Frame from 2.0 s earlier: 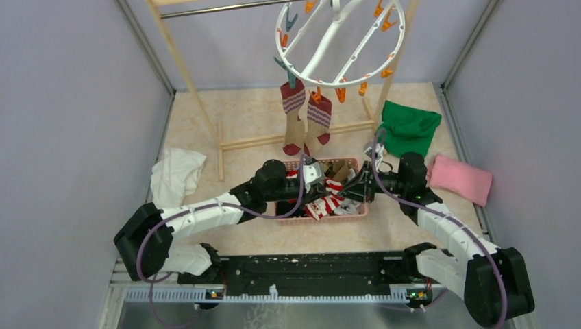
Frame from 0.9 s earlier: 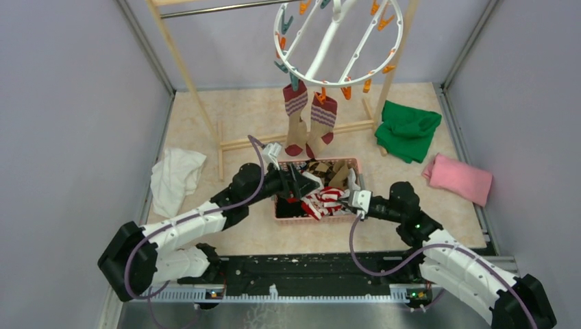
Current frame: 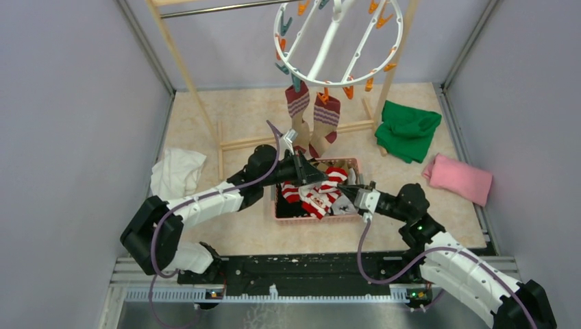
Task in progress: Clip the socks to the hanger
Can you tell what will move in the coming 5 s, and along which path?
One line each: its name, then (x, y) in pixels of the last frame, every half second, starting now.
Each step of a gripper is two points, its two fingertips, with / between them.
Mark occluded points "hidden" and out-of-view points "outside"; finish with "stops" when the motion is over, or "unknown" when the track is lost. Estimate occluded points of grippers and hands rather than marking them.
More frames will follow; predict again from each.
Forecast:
red and white striped sock: (323, 193) (319, 191) (315, 189) (308, 165) (313, 149) (309, 156) (310, 180) (318, 190) (322, 186) (327, 183) (318, 178)
robot's left gripper: (328, 177)/(328, 177) (310, 179)/(310, 179) (311, 175)/(311, 175) (298, 145)/(298, 145) (305, 132)/(305, 132) (290, 131)/(290, 131) (260, 161)/(272, 170) (282, 166)/(293, 195) (295, 157)/(306, 186) (305, 167)/(307, 174) (307, 173)/(307, 173)
robot's right gripper: (336, 186)/(336, 185) (332, 204)/(337, 185) (325, 190)/(328, 174) (323, 196)/(325, 170) (317, 186)/(321, 167) (315, 184)/(315, 184) (311, 188)/(311, 187) (314, 172)/(314, 172) (317, 167)/(317, 167) (316, 163)/(317, 163) (319, 163)/(320, 161)

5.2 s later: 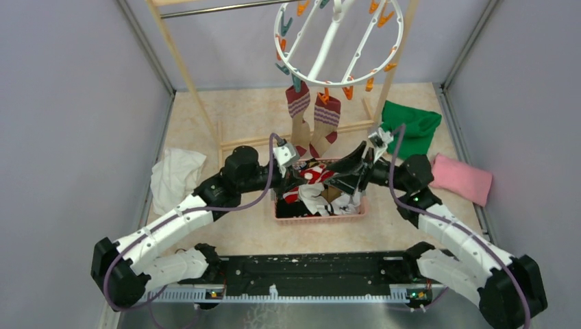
red and white striped sock: (313, 175) (323, 185) (326, 185) (327, 185) (328, 185) (328, 185) (330, 186) (329, 182) (328, 178) stops
robot's left gripper: (307, 180)/(307, 180) (316, 188)/(316, 188) (317, 192)/(317, 192) (318, 189)/(318, 189) (318, 190)/(318, 190) (320, 189)/(320, 189) (320, 190)/(320, 190) (298, 171)/(306, 194) (298, 162)/(308, 187) (311, 155)/(322, 177) (318, 159)/(324, 170)
robot's right gripper: (324, 179)/(326, 167) (326, 200)/(324, 178) (322, 193)/(321, 176) (323, 183)/(323, 171) (325, 181)/(327, 167) (320, 183)/(321, 172) (320, 172)/(321, 171) (325, 170)/(326, 169) (328, 163)/(329, 162) (330, 154)/(331, 153) (330, 154)/(331, 153)

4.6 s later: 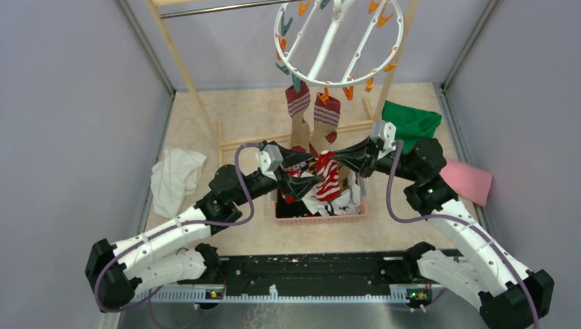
robot's left gripper: (313, 156)/(323, 176) (319, 159)/(325, 169) (322, 161)/(322, 161) (321, 164)/(321, 164) (324, 165)/(324, 165) (325, 161)/(327, 165) (321, 158)/(325, 165) (320, 156)/(325, 164) (323, 160)/(323, 160) (320, 158)/(320, 158) (327, 152)/(327, 152)
robot's right gripper: (330, 154)/(331, 153) (330, 154)/(331, 153) (332, 152)/(332, 152) (336, 157)/(342, 140) (332, 163)/(335, 147) (333, 155)/(333, 154) (335, 153)/(335, 152) (335, 152)/(335, 152) (338, 154)/(339, 146) (355, 133)/(361, 120) (351, 157)/(356, 134)

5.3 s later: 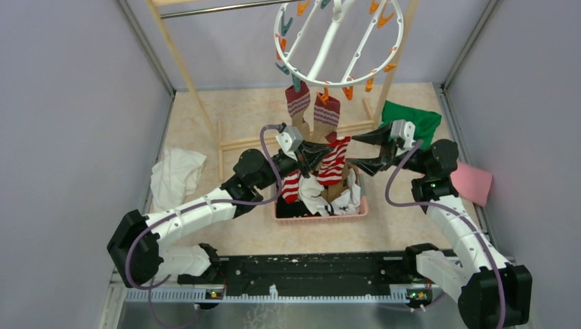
red and white striped sock: (333, 162) (335, 162) (334, 163) (336, 168) (339, 174) (342, 181) (346, 177) (351, 164) (357, 158) stops
robot's left gripper: (333, 147)/(333, 147) (335, 147)/(335, 147) (333, 147)/(333, 147) (335, 152)/(335, 152) (334, 152)/(335, 153) (345, 143)/(349, 147) (309, 127)/(321, 134) (309, 119)/(324, 128) (337, 113)/(354, 118) (338, 113)/(356, 116) (339, 99)/(357, 102)
robot's right gripper: (346, 157)/(351, 137) (346, 147)/(349, 136) (349, 151)/(357, 133) (344, 152)/(349, 138) (345, 156)/(345, 155) (342, 168)/(343, 167) (350, 160)/(351, 159) (364, 148)/(364, 148) (371, 139)/(371, 138) stops

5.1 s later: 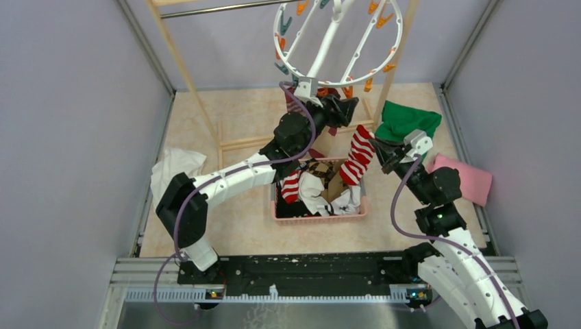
robot's left gripper: (339, 94)/(356, 97) (338, 86)/(354, 90) (337, 82)/(352, 86) (333, 82)/(350, 88) (330, 85)/(345, 89) (324, 95)/(345, 102) (321, 108)/(340, 118) (305, 103)/(320, 115) (302, 100)/(310, 108) (311, 101)/(318, 107) (323, 99)/(324, 101)

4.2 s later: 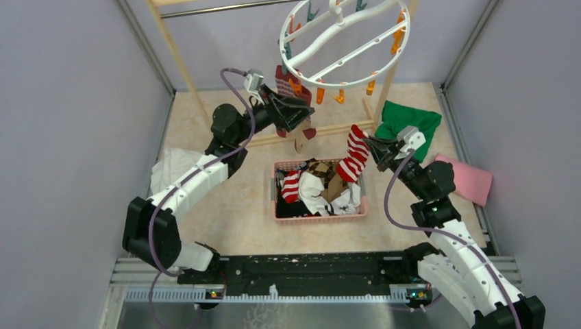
robot's left gripper: (306, 101)/(313, 108) (314, 98)/(320, 104) (325, 103)/(327, 106) (317, 104)/(320, 110) (320, 99)/(329, 108) (318, 89)/(328, 96) (299, 97)/(314, 106) (299, 95)/(314, 107) (306, 94)/(318, 101) (305, 88)/(316, 93) (306, 85)/(318, 91)

